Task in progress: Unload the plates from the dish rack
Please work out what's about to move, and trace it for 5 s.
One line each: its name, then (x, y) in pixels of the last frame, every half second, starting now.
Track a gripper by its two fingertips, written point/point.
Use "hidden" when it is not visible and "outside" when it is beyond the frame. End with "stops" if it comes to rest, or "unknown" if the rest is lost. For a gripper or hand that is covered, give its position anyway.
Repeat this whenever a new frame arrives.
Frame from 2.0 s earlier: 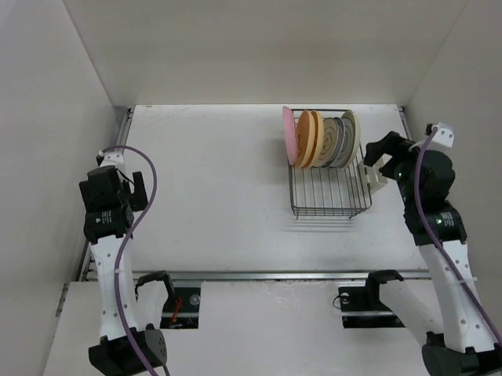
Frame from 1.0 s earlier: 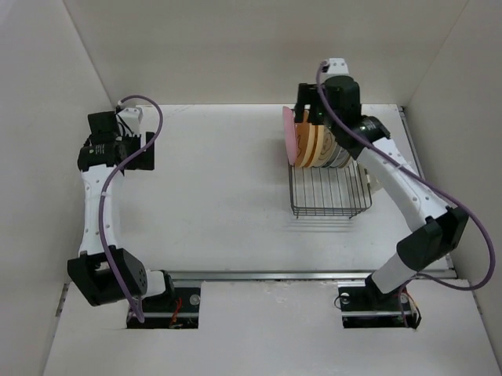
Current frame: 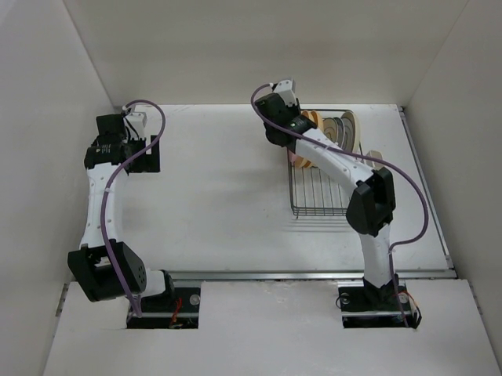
pink plate: (291, 136) hidden (218, 177) (213, 207) stops
orange plate: (304, 139) (304, 139) (304, 139) (304, 139) (304, 139) (304, 139) (304, 139) (306, 133) (286, 137) (237, 167) (227, 183)
robot's left gripper: (129, 166)/(157, 166) (130, 168)/(158, 167) (128, 180)/(156, 177) (126, 182)/(154, 178) (124, 182)/(153, 178) (122, 181)/(151, 179) stops
robot's right gripper: (299, 121)/(302, 121) (307, 92)/(310, 92) (226, 170)/(227, 169) (218, 188)/(228, 183) (270, 105)/(285, 104) (308, 121)/(316, 121) (312, 131)/(315, 131) (316, 124)/(318, 124) (330, 104)/(332, 104) (243, 165)/(244, 164) (225, 190)/(234, 185)

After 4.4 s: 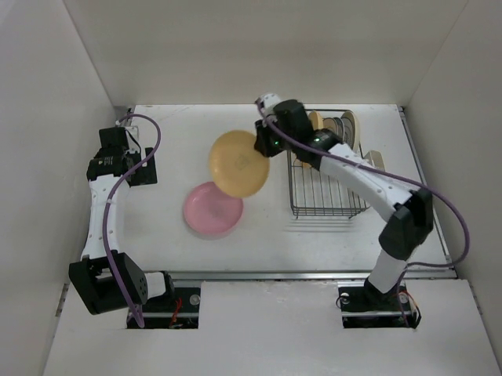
orange plate: (239, 164) (229, 180) (219, 196) (212, 207) stops
orange plate: (313, 139) (313, 139) (313, 139) (313, 139) (313, 140) (317, 131) (284, 152) (239, 183) (214, 202) (213, 206) (213, 206)
robot's left gripper: (120, 182)/(150, 179) (119, 182)/(149, 179) (119, 185)/(149, 182) (122, 185)/(152, 182) (135, 187)/(162, 186) (137, 188)/(164, 188) (137, 188)/(164, 189) (135, 188)/(162, 188) (133, 188)/(160, 188) (134, 188)/(161, 189) (135, 184)/(162, 184)
robot's right gripper: (255, 146)/(257, 146) (228, 190)/(236, 184) (238, 161)/(250, 157) (312, 112)/(325, 114) (321, 130)/(325, 131) (331, 124)/(334, 124) (340, 109)/(343, 109) (244, 140)/(246, 139) (223, 187)/(232, 182) (227, 186)/(239, 179) (323, 113)/(331, 115)

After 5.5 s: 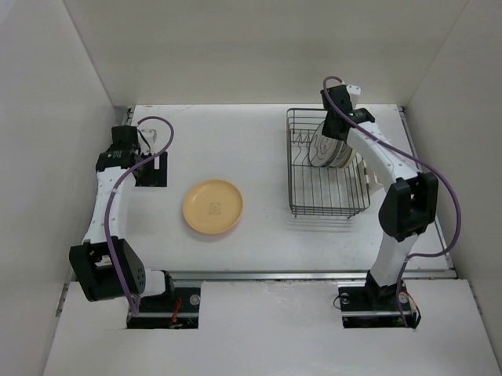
white plate with thin dark rim: (324, 142) (324, 142) (324, 142) (322, 142) (330, 119) (300, 111) (230, 147) (221, 156) (214, 164) (179, 148) (175, 159)
robot's left gripper: (136, 183)/(163, 184) (135, 183)/(163, 184) (135, 183)/(162, 184) (134, 183)/(162, 184) (136, 183)/(163, 184) (161, 165)/(186, 166) (182, 156)/(200, 155) (190, 158)/(199, 157) (198, 161)/(199, 161) (164, 150)/(165, 148) (162, 163)/(163, 162)
robot's right gripper: (333, 132)/(337, 134) (330, 132)/(338, 134) (337, 129)/(344, 131) (334, 139)/(334, 139) (344, 115)/(344, 115) (316, 109)/(316, 109) (245, 142)/(245, 142) (226, 155)/(226, 155) (226, 155)/(230, 154) (265, 122)/(278, 124) (336, 121)/(345, 124)

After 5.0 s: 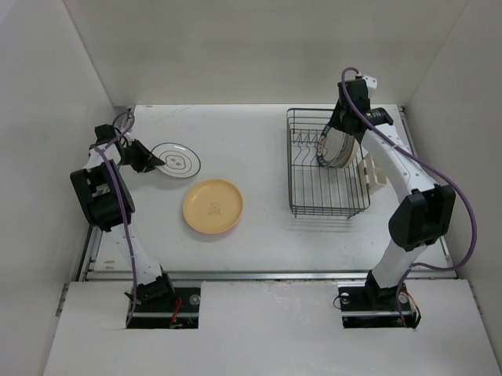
white plate with green lettered rim: (331, 142) (331, 142) (330, 139) (333, 120) (274, 134) (221, 164) (211, 159) (176, 147) (174, 160) (177, 166) (179, 167)
robot's left gripper: (163, 164)/(164, 163) (163, 178)/(168, 171) (157, 181)/(169, 167) (138, 159)/(159, 147) (178, 150)/(198, 148) (194, 158)/(207, 158) (204, 160)/(205, 160) (162, 156)/(164, 155) (156, 167)/(163, 161) (150, 178)/(171, 172) (141, 171)/(163, 167)
robot's right gripper: (337, 122)/(346, 125) (342, 130)/(352, 133) (341, 139)/(341, 139) (358, 116)/(358, 116) (277, 119)/(277, 119) (232, 158)/(232, 158) (230, 156)/(236, 154) (260, 125)/(273, 125) (270, 127)/(285, 126) (315, 118)/(337, 122) (344, 127)/(352, 129)

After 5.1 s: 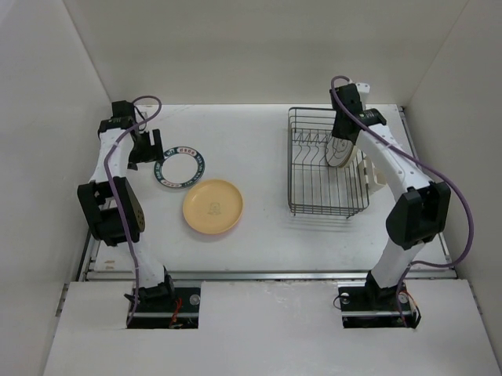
white plate with thin dark rim: (340, 143) (340, 143) (339, 143) (339, 138) (335, 121) (292, 114) (218, 152) (217, 156) (204, 159) (189, 163) (180, 165)
robot's left gripper: (138, 168)/(162, 164) (139, 170)/(162, 165) (139, 170)/(162, 165) (139, 170)/(163, 165) (142, 170)/(165, 165) (177, 148)/(198, 147) (189, 158)/(207, 160) (199, 162)/(201, 162) (160, 159)/(161, 157) (154, 176)/(169, 167) (149, 182)/(170, 176)
robot's right gripper: (343, 132)/(350, 133) (345, 137)/(356, 139) (351, 139)/(353, 139) (351, 136)/(351, 136) (358, 118)/(358, 118) (304, 112)/(304, 112) (238, 145)/(238, 145) (233, 148)/(238, 146) (267, 118)/(288, 118) (322, 109)/(348, 115) (342, 125)/(364, 131)

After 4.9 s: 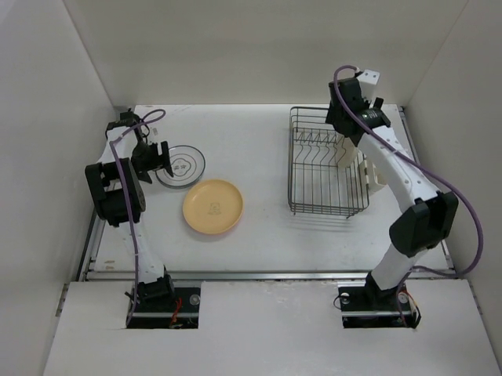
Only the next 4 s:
cream plate: (349, 139) hidden hidden hidden hidden (213, 202) stops
robot's left gripper: (152, 182)/(172, 175) (141, 173)/(164, 167) (141, 170)/(163, 165) (140, 171)/(162, 165) (130, 170)/(154, 164) (130, 171)/(154, 164) (130, 171)/(154, 164) (122, 170)/(149, 164) (87, 179)/(118, 168)
robot's right gripper: (341, 116)/(365, 123) (356, 138)/(358, 138) (367, 127)/(370, 127) (344, 103)/(347, 104) (230, 170)/(232, 169) (231, 183)/(243, 176) (236, 187)/(248, 179) (331, 107)/(357, 116) (411, 117)/(431, 140)

